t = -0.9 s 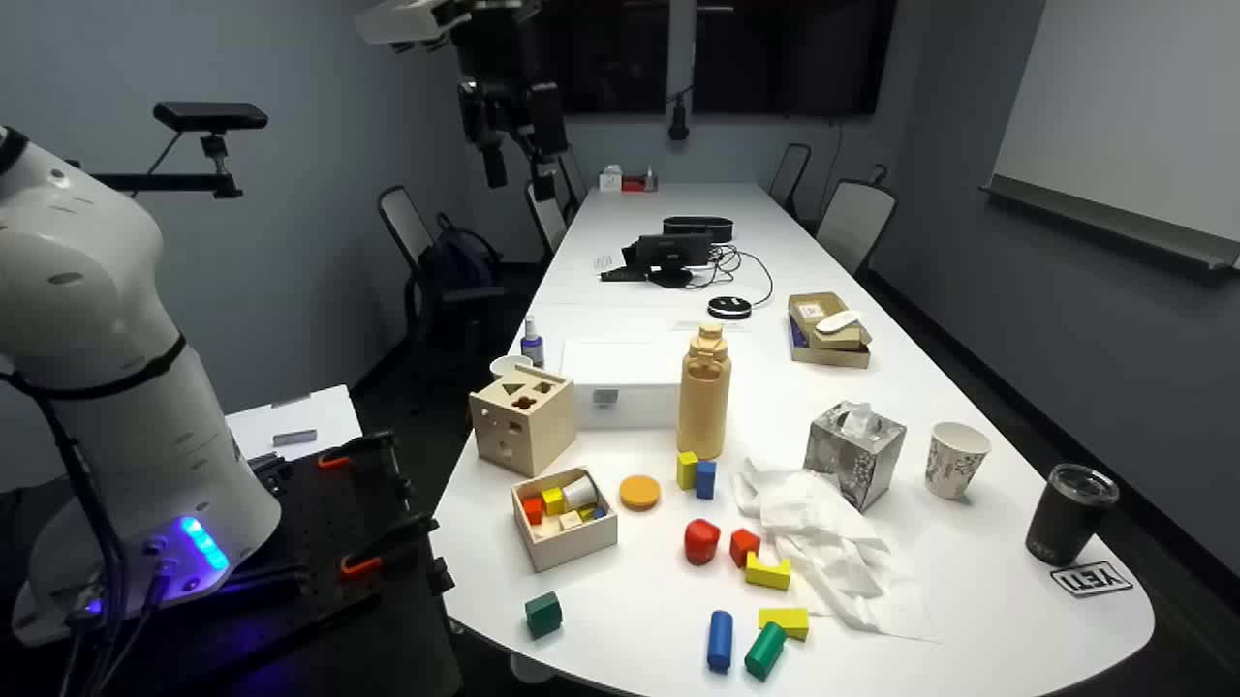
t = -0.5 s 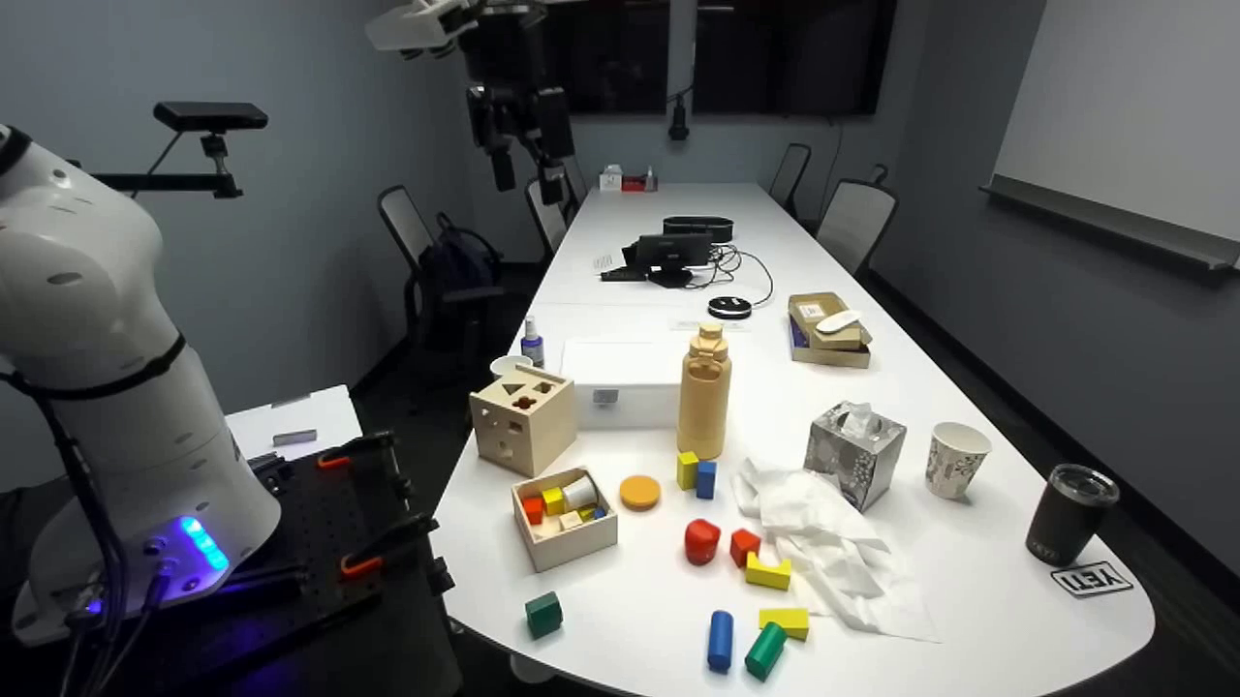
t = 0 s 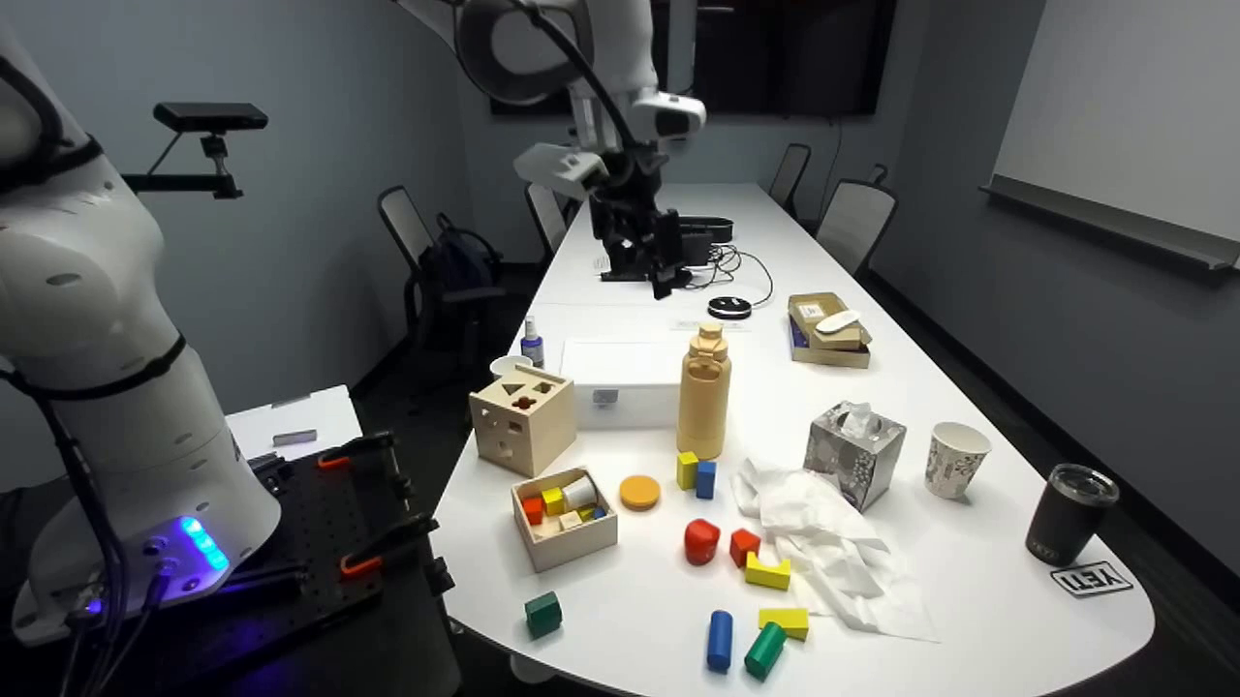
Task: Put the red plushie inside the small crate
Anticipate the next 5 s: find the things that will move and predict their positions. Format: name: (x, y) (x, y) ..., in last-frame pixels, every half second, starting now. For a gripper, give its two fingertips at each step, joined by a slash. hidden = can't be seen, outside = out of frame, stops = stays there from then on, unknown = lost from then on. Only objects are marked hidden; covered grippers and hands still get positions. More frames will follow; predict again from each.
red plushie: (701, 540) (701, 540) (701, 540) (701, 541) (701, 542) (698, 539) (682, 522) (666, 506) (630, 488) (544, 471) (541, 481)
gripper: (663, 292)/(622, 272) (706, 420)/(671, 388) (737, 515)/(706, 478) (729, 541)/(699, 506) (725, 562)/(694, 525) (718, 562)/(688, 526) (707, 557)/(691, 538) (698, 542)/(686, 528) (638, 494)/(625, 482) (551, 481)/(537, 471) (540, 492)/(525, 483)

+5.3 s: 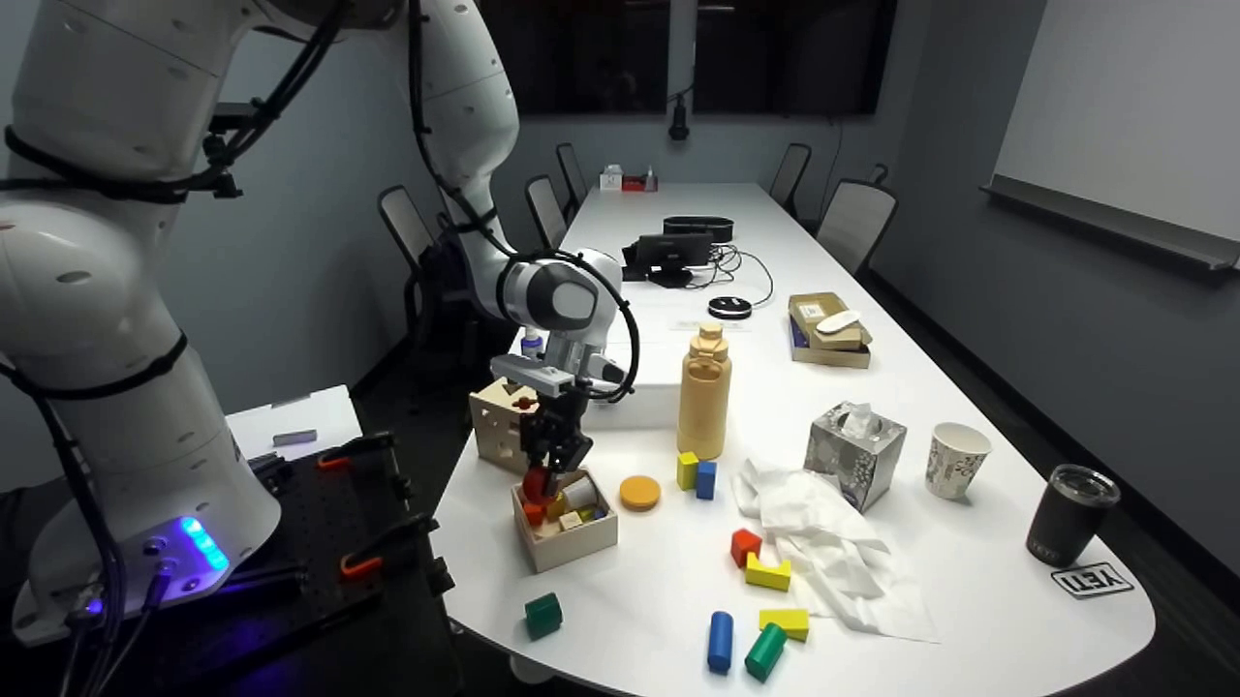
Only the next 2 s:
red plushie: (539, 486) (539, 499) (548, 527) stops
gripper: (548, 493)/(533, 484) (552, 505)/(535, 495) (563, 496)/(526, 476) (566, 446)/(528, 429) (575, 377)/(536, 364)

